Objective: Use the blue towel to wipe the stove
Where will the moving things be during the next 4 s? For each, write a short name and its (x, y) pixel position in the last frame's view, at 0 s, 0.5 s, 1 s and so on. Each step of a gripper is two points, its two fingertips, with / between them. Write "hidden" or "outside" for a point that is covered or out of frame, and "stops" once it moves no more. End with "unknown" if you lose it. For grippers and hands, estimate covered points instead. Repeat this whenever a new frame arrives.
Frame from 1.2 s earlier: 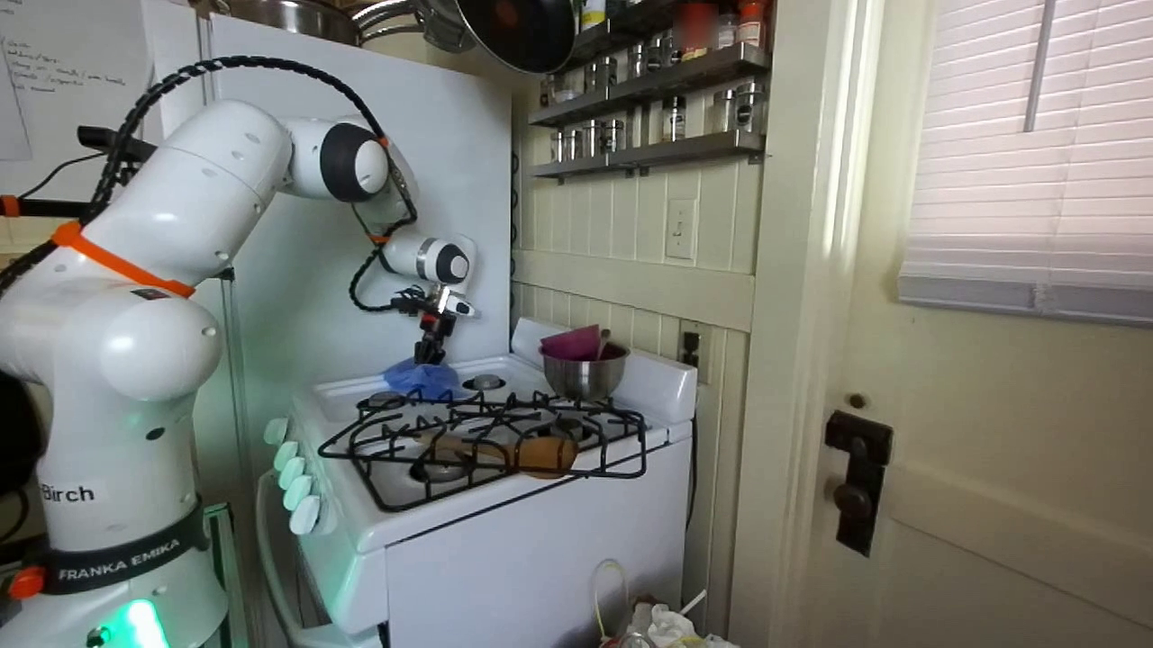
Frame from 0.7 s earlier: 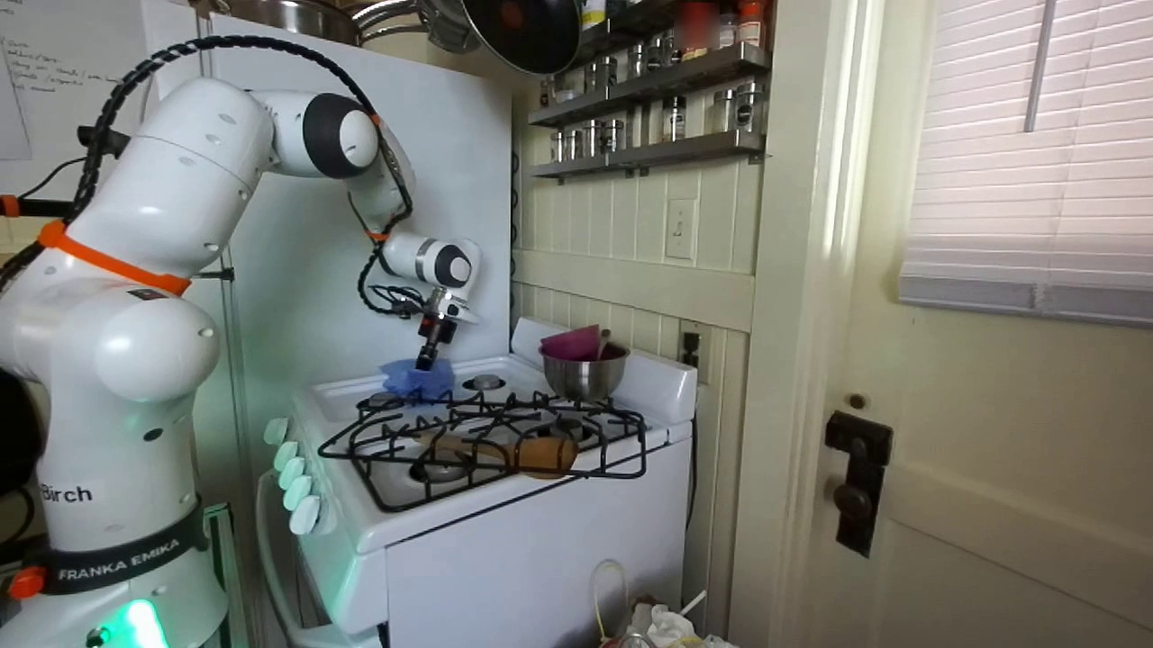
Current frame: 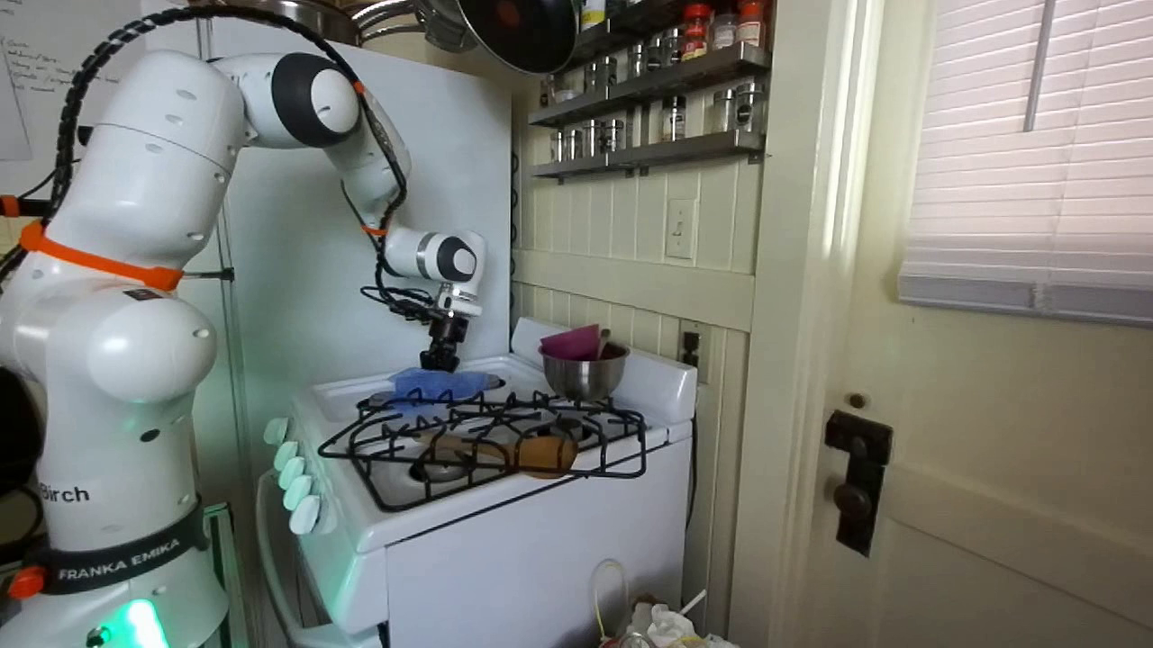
blue towel: (438, 387) (436, 369) (446, 353) (464, 341) (465, 330) (484, 346) (509, 357) (504, 378) (499, 396)
gripper: (432, 399)/(433, 399) (439, 363)/(440, 363) (441, 356)/(442, 356) (467, 337)/(468, 337) (465, 329)/(466, 328) (489, 342)/(491, 341) (506, 356)/(508, 355) (478, 377)/(500, 368) (458, 349)/(494, 331)

